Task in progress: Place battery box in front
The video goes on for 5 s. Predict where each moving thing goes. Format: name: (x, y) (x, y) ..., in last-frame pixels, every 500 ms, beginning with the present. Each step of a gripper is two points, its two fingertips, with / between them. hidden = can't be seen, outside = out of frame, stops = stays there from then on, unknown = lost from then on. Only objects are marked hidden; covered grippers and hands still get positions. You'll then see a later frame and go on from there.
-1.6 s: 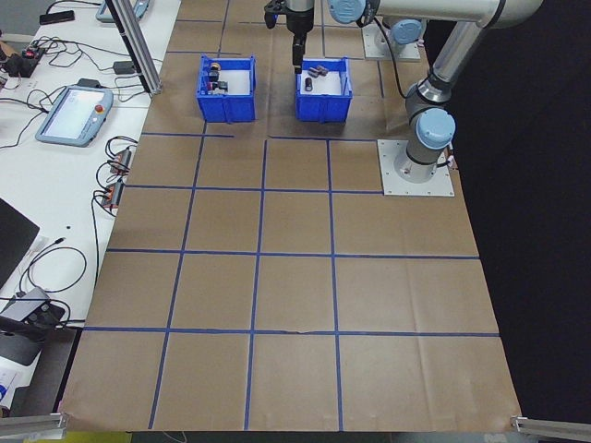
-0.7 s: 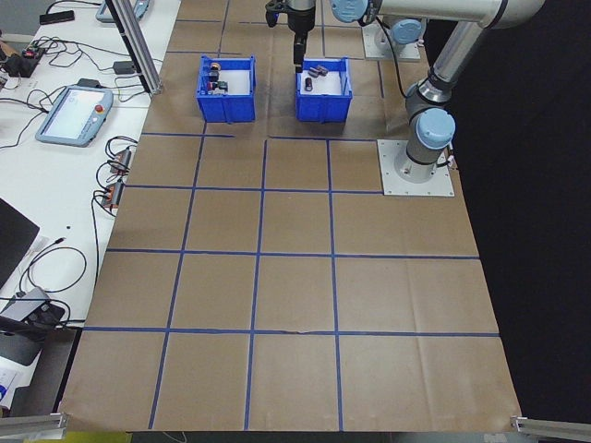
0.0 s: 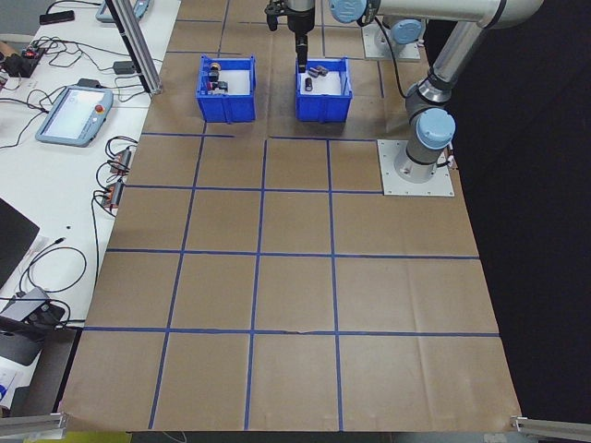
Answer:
blue bin with dark cylindrical batteries: (323, 90) (323, 90) (323, 90) (323, 90) (323, 90) (323, 90) (323, 90) (323, 90) (323, 91) (314, 98) (301, 105)
blue bin with colored push buttons: (226, 89) (226, 89) (226, 89) (226, 89) (226, 89) (226, 89) (226, 89) (226, 88) (225, 87) (217, 63) (210, 36)
right gripper: (302, 73)/(302, 66) (306, 69)/(316, 65) (311, 66)/(331, 64) (316, 64)/(344, 64) (328, 72)/(354, 73) (333, 78)/(356, 79) (335, 82)/(354, 83) (338, 83)/(351, 84) (343, 81)/(349, 82) (337, 88)/(342, 88) (327, 96)/(331, 96)
left gripper: outside outside outside (232, 21)/(255, 27) (235, 45)/(261, 47) (239, 62)/(265, 63) (242, 77)/(268, 76) (245, 80)/(264, 79) (247, 75)/(255, 75) (238, 50)/(244, 50) (229, 24)/(235, 24)

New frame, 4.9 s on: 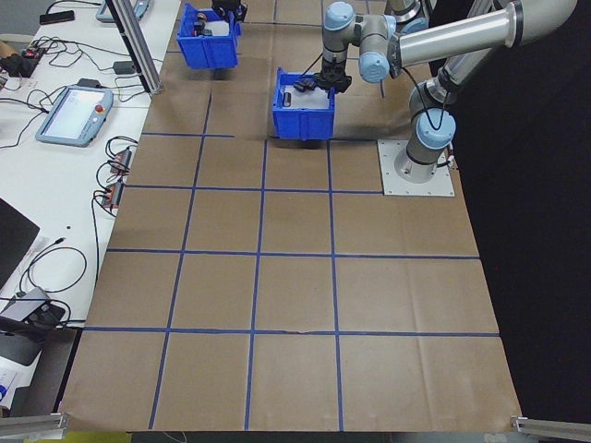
blue bin with dark cylindrical batteries: (304, 105) (274, 104) (245, 103) (227, 95) (215, 83) (219, 82) stops
blue bin with colored push buttons: (209, 38) (221, 22) (233, 7) (251, 2) (272, 2) (275, 1) (278, 2) (289, 9) (296, 23) (302, 40) (305, 55)
right gripper: (330, 96)/(334, 96) (302, 96)/(306, 97) (273, 97)/(278, 98) (255, 88)/(259, 89) (240, 76)/(246, 77) (240, 68)/(253, 71) (241, 61)/(261, 66) (245, 52)/(266, 62) (251, 53)/(265, 62) (258, 58)/(261, 64) (267, 59)/(269, 65)
left gripper: (229, 24)/(235, 24) outside outside outside outside outside outside outside outside (322, 28)/(328, 28) (327, 42)/(332, 42)

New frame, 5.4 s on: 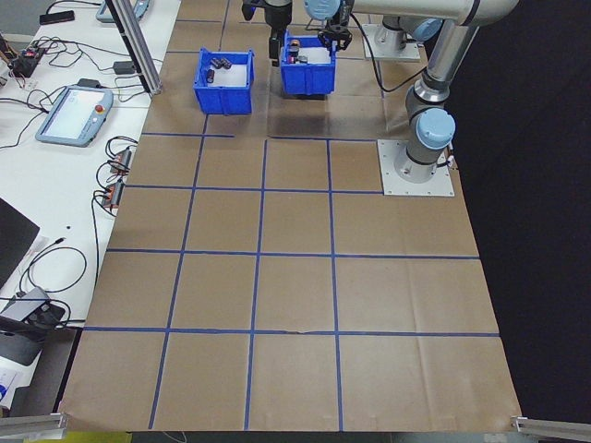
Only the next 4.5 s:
blue bin with colored push buttons: (307, 66) (309, 72) (310, 75) stops
left gripper: (331, 53)/(336, 53) (331, 60)/(338, 60) (328, 57)/(340, 57) (324, 46)/(343, 47) (320, 37)/(344, 39) outside outside outside outside outside

